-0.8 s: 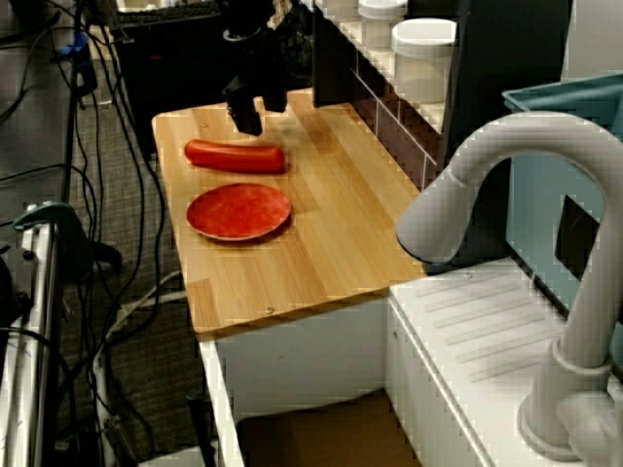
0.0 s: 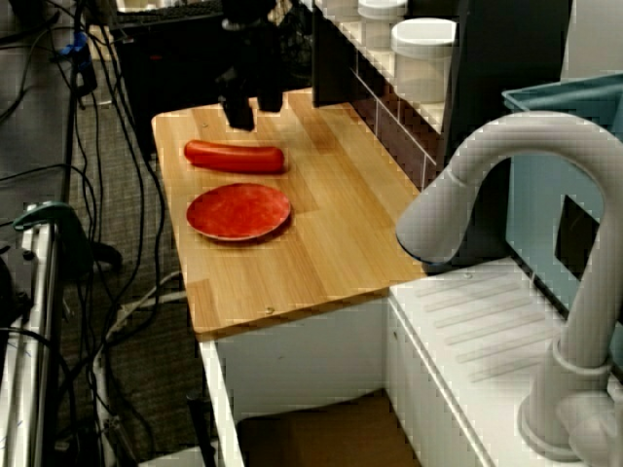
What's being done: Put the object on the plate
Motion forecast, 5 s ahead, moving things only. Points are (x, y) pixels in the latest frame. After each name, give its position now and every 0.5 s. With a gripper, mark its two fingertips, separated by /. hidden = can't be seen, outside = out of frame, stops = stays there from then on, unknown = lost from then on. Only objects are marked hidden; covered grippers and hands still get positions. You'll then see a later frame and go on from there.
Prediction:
red sausage: (235, 158) (235, 158) (235, 158) (235, 158) (236, 157) (236, 157) (228, 154) (232, 134) (229, 134) (219, 160) (230, 173)
black robot gripper: (244, 128)/(272, 110) (233, 109)/(260, 90) (198, 143)/(226, 118) (219, 136)/(241, 112) (221, 150)/(241, 127) (224, 164)/(240, 142) (216, 164)/(232, 143) (219, 145)/(236, 124) (210, 146)/(232, 123) (196, 173)/(221, 148) (206, 186)/(231, 160)

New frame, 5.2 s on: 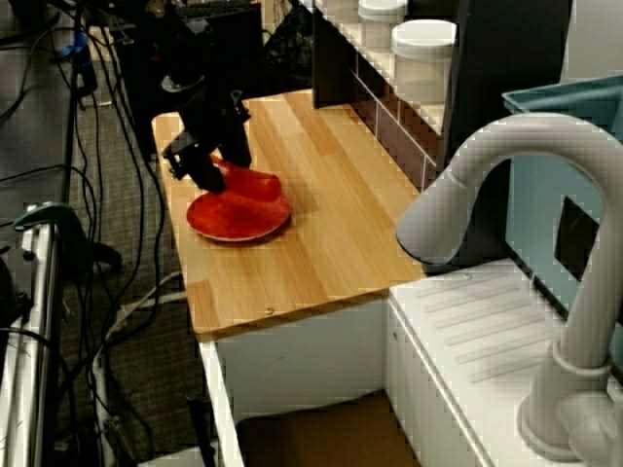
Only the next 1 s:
red sausage: (240, 180) (242, 196) (241, 197)
black robot gripper: (215, 191)/(240, 165) (221, 202)/(251, 174) (220, 201)/(253, 171)

